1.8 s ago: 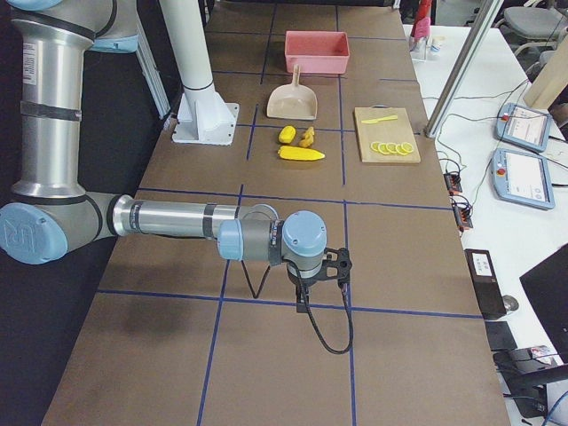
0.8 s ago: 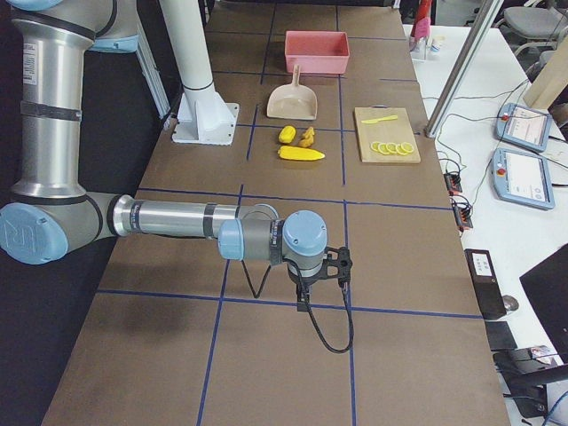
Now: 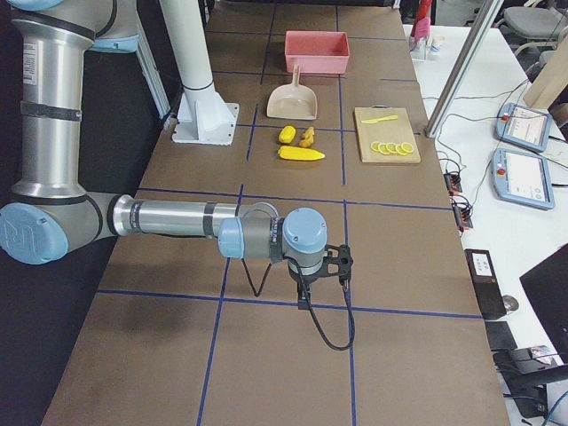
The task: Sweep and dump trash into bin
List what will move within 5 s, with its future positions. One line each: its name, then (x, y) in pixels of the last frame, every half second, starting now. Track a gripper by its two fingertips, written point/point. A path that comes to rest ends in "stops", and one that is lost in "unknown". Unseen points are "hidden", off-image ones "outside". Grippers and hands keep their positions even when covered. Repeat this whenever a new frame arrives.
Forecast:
robot's left gripper: outside outside outside outside/(329, 4) (336, 12)/(324, 17) (330, 25)/(316, 30) (320, 34)/(303, 37) (309, 49)/(292, 49) (308, 62)/(290, 63) (307, 69)/(289, 70) (308, 73)/(290, 74)
robot's right gripper: (305, 269)/(304, 301) (306, 268)/(305, 300) (306, 267)/(305, 299) (306, 266)/(305, 298) (304, 263)/(304, 295) (308, 255)/(309, 286) (313, 243)/(315, 273) (320, 219)/(317, 247) (308, 201)/(302, 227) (300, 206)/(295, 232) (297, 209)/(291, 234)

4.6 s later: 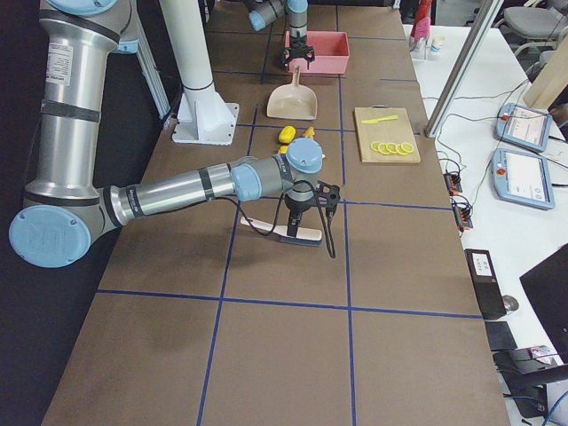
robot's left gripper: (307, 69)/(289, 71) (306, 75)/(288, 75) (302, 80)/(284, 79) stops
robot's right gripper: (299, 208)/(293, 233) (297, 209)/(291, 234) (297, 209)/(291, 234) (297, 209)/(291, 234) (295, 211)/(289, 236) (288, 218)/(282, 242) (281, 227)/(274, 251) (278, 216)/(271, 239) (271, 220)/(265, 241) (267, 219)/(262, 239) (264, 223)/(261, 237)

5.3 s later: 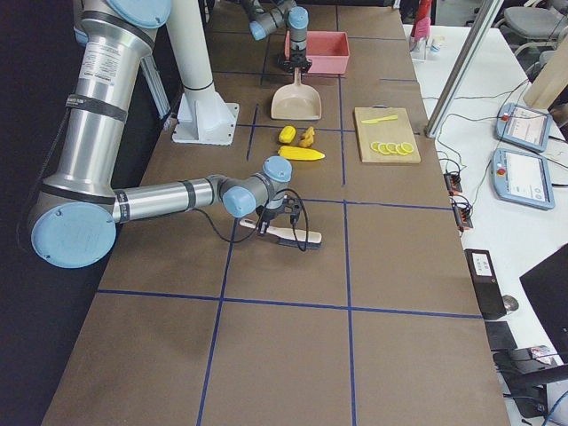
beige hand brush with dark bristles: (285, 234) (289, 222) (293, 209) (293, 194) (290, 178) (287, 169) (286, 159) (285, 147) (285, 139) (286, 131) (287, 122)
yellow corn cob: (301, 154) (301, 154) (301, 154) (301, 154) (301, 153) (301, 153) (301, 150) (301, 142) (300, 132) (300, 124) (299, 117)
yellow lemon-like toy food: (287, 134) hidden hidden hidden hidden hidden (287, 133) (288, 132) (288, 123) (288, 115) (288, 109)
tan ginger root: (307, 138) (307, 138) (307, 138) (307, 138) (307, 138) (307, 138) (308, 136) (309, 133) (311, 126) (311, 117) (310, 109)
robot's right gripper: (263, 228)/(261, 235) (264, 221)/(263, 226) (272, 205)/(271, 210) (274, 188)/(273, 193) (267, 175)/(267, 180) (265, 163)/(265, 168) (264, 157)/(264, 161) (265, 148)/(264, 152) (265, 140)/(265, 143) (267, 131)/(268, 135) (266, 122)/(266, 126)

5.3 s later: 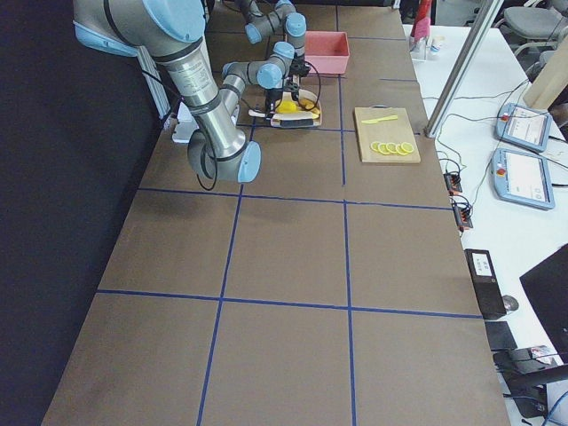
beige hand brush with dark bristles: (287, 117) (288, 116) (289, 115) (290, 114) (294, 117) (298, 119) (301, 122) (303, 122) (305, 122) stops
robot's right gripper: (265, 118)/(266, 122) (265, 116)/(266, 120) (267, 114)/(268, 117) (269, 115)/(270, 118) (271, 115)/(271, 118) (275, 117)/(275, 121) (281, 123)/(281, 127) stops

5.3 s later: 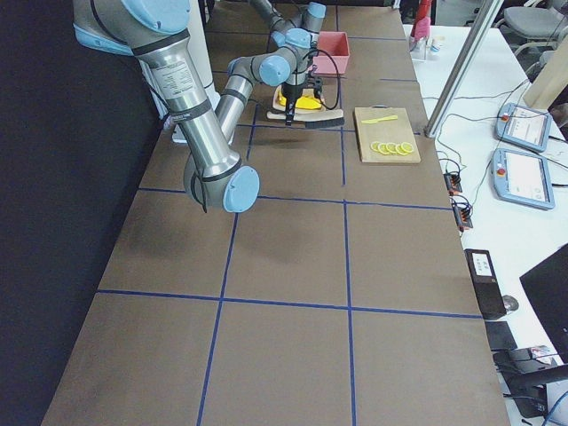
beige hand brush with dark bristles: (309, 119) (311, 118) (311, 118) (311, 119) (311, 119) (311, 118) (314, 130) (316, 142) (318, 152) (319, 159) (319, 168)
beige dustpan: (297, 96) (313, 77) (316, 60) (310, 43) (309, 29) (315, 18) (320, 15) (325, 12) (329, 10) stops
yellow corn cob: (301, 103) (314, 83) (316, 66) (311, 49) (310, 35) (317, 25) (322, 22) (328, 20) (332, 27) (334, 45) (335, 54)
yellow lemon-like toy food: (287, 97) hidden hidden hidden (293, 31) (302, 21) (308, 17) (314, 13) (317, 10) (319, 10) (321, 16)
tan ginger root: (311, 98) (322, 79) (324, 61) (321, 44) (321, 29) (327, 17) (330, 13) (333, 9) (334, 7) (333, 7) (333, 14)
robot's left gripper: (301, 85)/(295, 84) (309, 71)/(302, 70) (302, 48)/(296, 47) (296, 32)/(289, 32) (301, 18)/(294, 19) (309, 8)/(303, 9) outside/(310, 1) outside outside outside outside
robot's right gripper: (288, 121)/(288, 125) (291, 119)/(291, 124) (291, 121)/(291, 125) (290, 121)/(290, 126) (290, 121)/(290, 125) (291, 120)/(290, 125) (294, 124)/(294, 128) (293, 140)/(293, 145) (293, 157)/(294, 163) (294, 166)/(294, 171) (294, 166)/(295, 172)

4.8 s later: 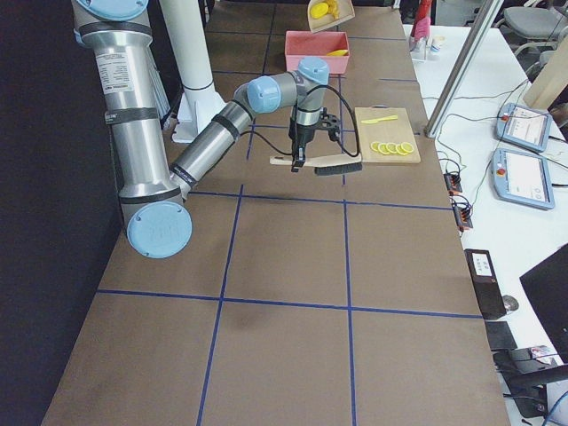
beige hand brush with dark bristles: (319, 163) (317, 173) (315, 182) (313, 191) (306, 206) (299, 220) (297, 225) (295, 230) (292, 232) (289, 232) (286, 232)
beige dustpan: (330, 9) (328, 7) (327, 6) (325, 5) (321, 8) (320, 11) (323, 12) (327, 13) (327, 16) (323, 21) (319, 26)
yellow lemon-like toy food: (319, 10) (322, 23) (325, 37) (327, 50) stops
tan ginger root: (333, 7) (334, 22) (335, 37) (335, 51) stops
robot's left gripper: outside outside outside outside outside outside outside outside outside outside/(311, 1) (314, 9)/(307, 9)
robot's right gripper: (294, 166)/(295, 171) (294, 168)/(294, 173) (295, 172)/(295, 178) (288, 193)/(289, 199) (277, 213)/(277, 220) (273, 216)/(273, 222) (274, 217)/(273, 223) (275, 225)/(274, 231) (268, 228)/(266, 234) (264, 227)/(263, 234) (267, 218)/(264, 237)

